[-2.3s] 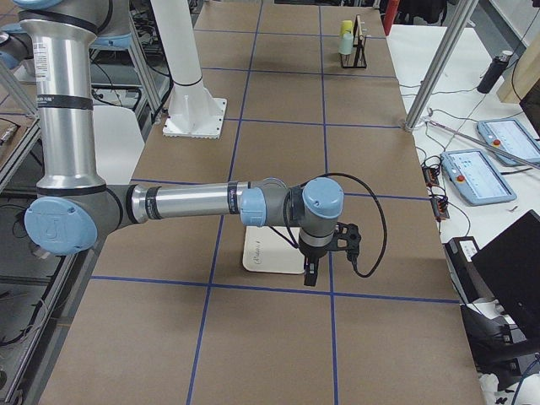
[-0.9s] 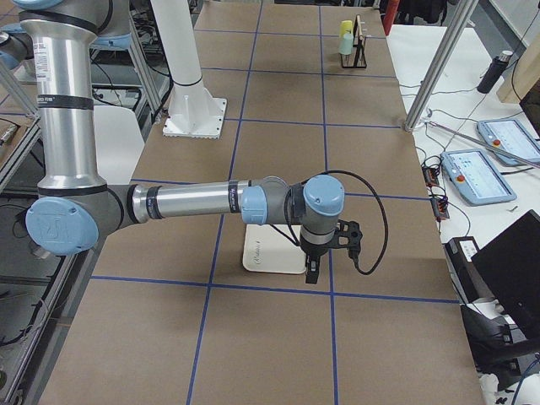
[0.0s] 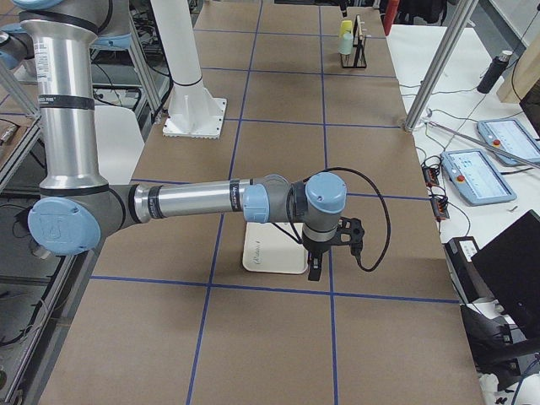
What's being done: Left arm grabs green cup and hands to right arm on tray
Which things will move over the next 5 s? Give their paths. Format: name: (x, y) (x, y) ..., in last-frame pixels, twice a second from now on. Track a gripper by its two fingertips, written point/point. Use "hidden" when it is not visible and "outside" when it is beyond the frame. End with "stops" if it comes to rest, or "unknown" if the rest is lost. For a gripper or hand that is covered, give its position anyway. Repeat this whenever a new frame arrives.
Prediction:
pale green cup: (346, 44) (346, 44) (346, 44) (346, 44) (346, 44) (346, 44) (346, 44) (347, 43) (347, 41) (349, 37) (350, 29)
robot's left gripper: (344, 10)/(344, 18) (345, 24)/(348, 33) (344, 30)/(347, 39) (342, 37)/(344, 46) (342, 38)/(344, 48) (343, 39)/(345, 50) (344, 38)/(346, 48) (346, 37)/(348, 47) (347, 39)/(349, 46) (351, 33)/(352, 40) (352, 27)/(354, 33)

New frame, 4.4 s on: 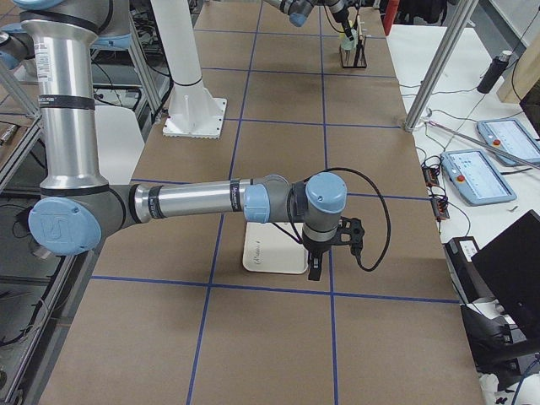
pale green cup: (348, 39) (350, 31) (351, 24) (350, 23) (349, 25) (348, 27) (342, 31) (337, 34) (329, 39) (319, 44) (318, 42)
robot's left gripper: (349, 35)/(351, 42) (352, 28)/(354, 34) (352, 22)/(353, 28) (352, 8)/(354, 14) (351, 12)/(354, 16) (347, 25)/(353, 28) (340, 41)/(347, 40) (334, 42)/(343, 36) (321, 42)/(332, 34) (313, 46)/(325, 38) (312, 47)/(325, 39)
robot's right gripper: (313, 247)/(313, 276) (313, 246)/(313, 276) (314, 246)/(313, 275) (318, 235)/(319, 264) (334, 232)/(340, 259) (356, 193)/(359, 218) (353, 122)/(350, 146) (336, 81)/(332, 104) (319, 58)/(315, 81) (312, 43)/(310, 67) (310, 31)/(309, 56)

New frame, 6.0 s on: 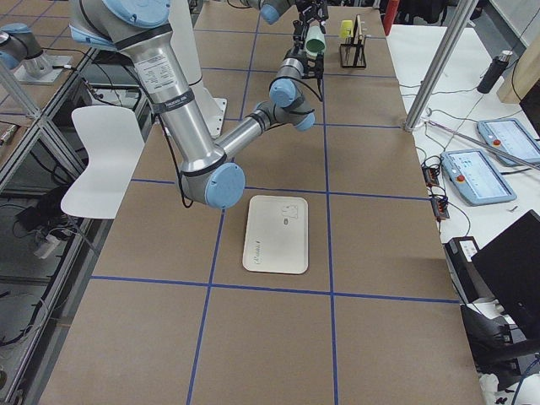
pale green cup: (315, 40) (312, 40) (309, 40) (307, 40) stops
robot's left gripper: (310, 44)/(323, 36) (307, 45)/(320, 36) (303, 48)/(316, 40) (299, 51)/(312, 43) stops

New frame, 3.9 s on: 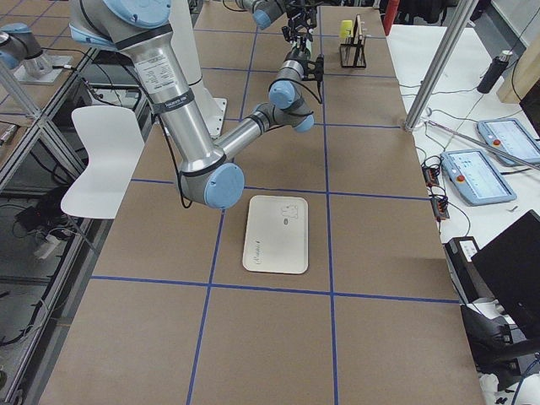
pale green cup: (304, 41) (304, 41) (304, 41) (304, 42) (304, 43) (304, 45) (304, 47) (305, 50) (305, 53) (321, 70) (334, 95)
robot's right gripper: (306, 35)/(306, 47) (306, 36)/(306, 45) (306, 37)/(306, 47) (306, 40)/(306, 47) (306, 42)/(306, 49) (306, 42)/(306, 47) (306, 44)/(306, 48) (305, 45)/(305, 47) (305, 46)/(305, 47) (317, 64)/(317, 65) (345, 84)/(346, 85)

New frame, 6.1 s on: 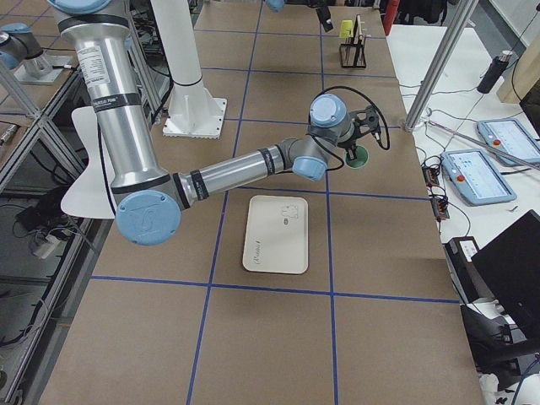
pale green cup: (357, 155) (333, 176) (309, 196) (291, 210) (285, 214) (278, 217) stops
robot's left gripper: (327, 34)/(330, 32) (328, 26)/(329, 29) (326, 17)/(325, 24) (325, 13)/(323, 21) (325, 12)/(322, 21) (325, 13)/(322, 21) (325, 13)/(322, 21) (325, 12)/(322, 21) (322, 10)/(320, 19) (319, 9)/(317, 18) outside/(312, 4)
robot's right gripper: (354, 147)/(354, 148) (335, 178)/(335, 179) (308, 189)/(308, 190) (288, 201)/(288, 202) (281, 206)/(281, 207) (279, 208)/(280, 209) (278, 202)/(282, 211) (280, 186)/(288, 204) (297, 182)/(302, 202) (313, 192)/(318, 213) (324, 209)/(326, 233)

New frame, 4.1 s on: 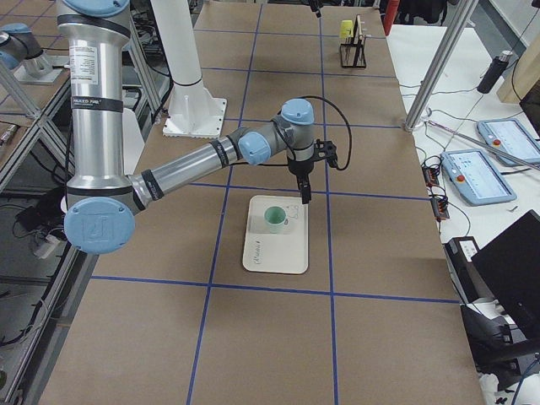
robot's left gripper: (321, 10)/(319, 19) (318, 7)/(316, 17) outside/(312, 2) outside outside stops
robot's right gripper: (300, 183)/(305, 203) (315, 196)/(319, 217) (327, 209)/(328, 234) (329, 209)/(327, 238) (314, 224)/(311, 254) (304, 233)/(300, 264) (299, 256)/(296, 287) stops

